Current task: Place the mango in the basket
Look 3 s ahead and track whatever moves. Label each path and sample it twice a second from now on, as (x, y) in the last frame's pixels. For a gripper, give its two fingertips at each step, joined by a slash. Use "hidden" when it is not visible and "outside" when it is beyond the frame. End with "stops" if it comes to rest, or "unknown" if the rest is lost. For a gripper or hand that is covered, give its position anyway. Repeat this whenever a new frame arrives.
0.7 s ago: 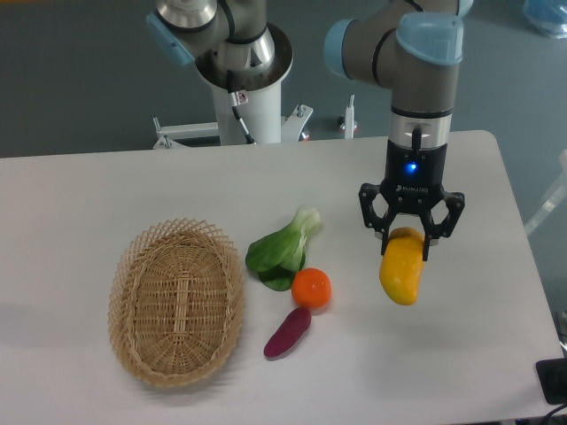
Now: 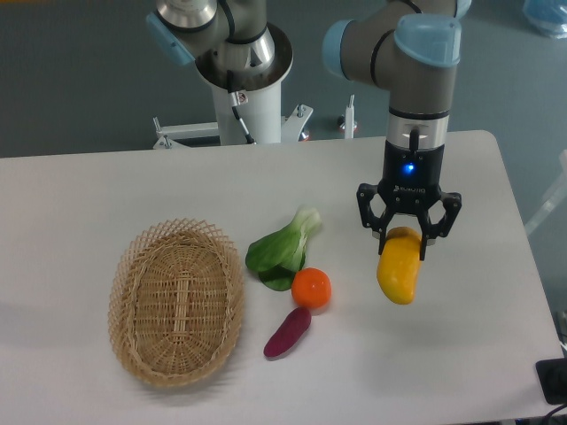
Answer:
yellow mango: (399, 265) (332, 280) (252, 295) (191, 304) stops
gripper: (420, 258)/(388, 254) (373, 268)/(343, 264) (258, 289)/(230, 284) (201, 298)/(178, 289) (212, 299)/(169, 283) (217, 297)/(172, 282) (224, 303)/(177, 289)

